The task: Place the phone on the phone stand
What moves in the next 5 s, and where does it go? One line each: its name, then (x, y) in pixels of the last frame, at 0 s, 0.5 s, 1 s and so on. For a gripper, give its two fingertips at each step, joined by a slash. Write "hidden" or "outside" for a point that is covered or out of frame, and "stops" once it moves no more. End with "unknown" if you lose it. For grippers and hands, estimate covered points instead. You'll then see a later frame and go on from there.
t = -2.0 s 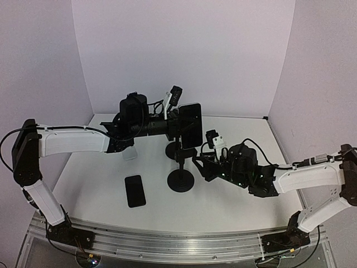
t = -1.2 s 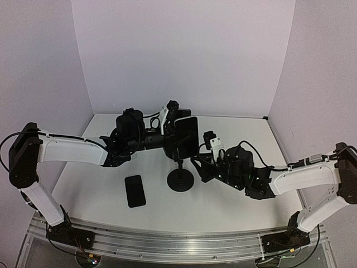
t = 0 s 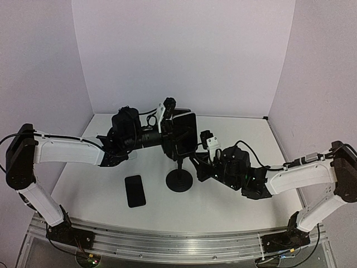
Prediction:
robot's left gripper: (191, 128)/(192, 129) (191, 128)/(191, 129) (189, 129)/(190, 130) (187, 129)/(187, 130) (185, 130)/(186, 130) (185, 132)/(186, 133) (185, 133)/(186, 133) (185, 133)/(186, 134) (186, 133)/(187, 134) stops

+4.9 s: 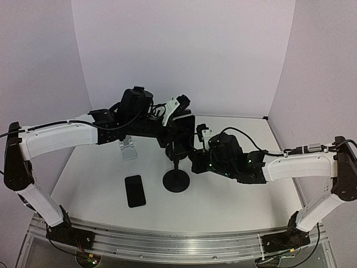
robot's left gripper: (188, 134)/(188, 135) (187, 135)/(188, 136) (187, 135)/(187, 136) (187, 136)/(187, 137) (186, 135)/(187, 136) (185, 135)/(186, 136) (186, 136)/(186, 137) (185, 139)/(186, 139) stops

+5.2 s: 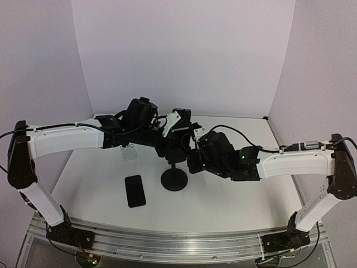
black phone with silver rim: (178, 146) (178, 149) (177, 151) (178, 150) (180, 151) (181, 150) (180, 151) stops
robot's left gripper: (183, 148)/(184, 149) (183, 151)/(184, 152) (183, 151)/(184, 153) (182, 148)/(183, 156) (178, 147)/(179, 160) (165, 139)/(166, 154) (162, 141)/(164, 155) (162, 149)/(163, 158) (165, 150)/(165, 159) (168, 153)/(167, 159) (168, 154)/(168, 160)
robot's right gripper: (187, 155)/(189, 154) (188, 153)/(194, 150) (187, 155)/(198, 151) (188, 156)/(200, 151) (189, 159)/(197, 149) (189, 149)/(190, 144) (186, 152)/(186, 150) (183, 153)/(183, 152) (185, 153)/(185, 153) (184, 160)/(186, 152) (180, 160)/(182, 150)

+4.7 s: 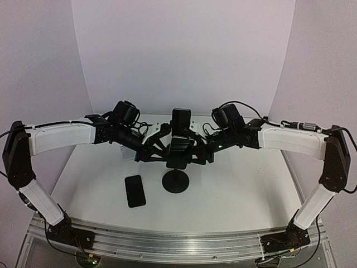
black phone with silver rim: (178, 153) (178, 153) (181, 153) (187, 152) (210, 138) (234, 128) stops
black round-base phone stand: (176, 170) (176, 170) (178, 168) (184, 167) (206, 155) (229, 145) stops
robot's left gripper: (168, 153)/(167, 160) (169, 154)/(168, 160) (169, 152)/(168, 160) (167, 149)/(167, 157) (167, 148)/(166, 156) (163, 141)/(163, 150) (163, 141)/(163, 150) (153, 145)/(157, 156) (122, 149)/(143, 148) (120, 181)/(142, 177) (122, 193)/(144, 187)
robot's right gripper: (182, 160)/(184, 150) (180, 160)/(182, 152) (181, 159)/(182, 154) (192, 158)/(193, 153) (214, 143)/(216, 141) (235, 135)/(237, 133) (236, 136)/(242, 132) (236, 134)/(248, 127) (243, 125)/(258, 123) (252, 138)/(270, 141) (260, 147)/(278, 152)

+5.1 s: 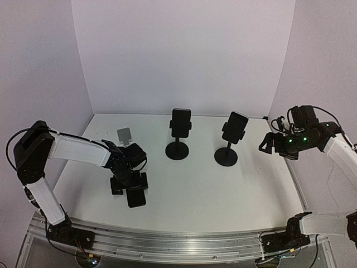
black phone: (135, 191) (135, 191) (140, 189) (143, 189) (147, 191) (150, 192) (153, 196) (155, 198) (157, 200) (163, 200) (170, 200)
robot's left gripper: (122, 194)/(145, 189) (125, 192)/(143, 189) (131, 188)/(145, 186) (133, 185)/(147, 183) (134, 184)/(147, 183) (144, 187)/(154, 184) (141, 190)/(153, 184) (124, 173)/(136, 167) (119, 180)/(132, 174) (120, 178)/(132, 172) (121, 176)/(133, 170)
robot's right gripper: (260, 148)/(279, 153) (259, 149)/(278, 154) (258, 150)/(277, 154) (252, 150)/(270, 155) (176, 187)/(196, 186) (144, 187)/(167, 188) (147, 191)/(171, 195) (138, 181)/(160, 185) (143, 193)/(166, 190) (159, 202)/(181, 193) (156, 203)/(181, 202)

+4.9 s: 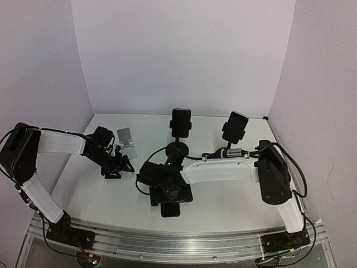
black phone: (170, 200) (170, 200) (170, 200) (167, 195) (160, 185) (153, 174) (149, 165) (145, 154) (125, 134) (119, 127) (123, 130)
robot's left gripper: (120, 177)/(133, 171) (121, 176)/(134, 170) (122, 176)/(134, 170) (132, 171)/(141, 168) (142, 152)/(144, 156) (144, 162)/(145, 164) (145, 166)/(145, 166) (140, 147)/(140, 148) (123, 128)/(123, 129) (119, 126)/(119, 127) (121, 128)/(122, 129)
robot's right gripper: (158, 202)/(183, 199) (156, 208)/(180, 207) (165, 208)/(177, 207) (164, 197)/(178, 195) (163, 194)/(175, 186) (157, 189)/(168, 179) (153, 186)/(164, 176) (150, 185)/(171, 168) (158, 185)/(180, 169) stops

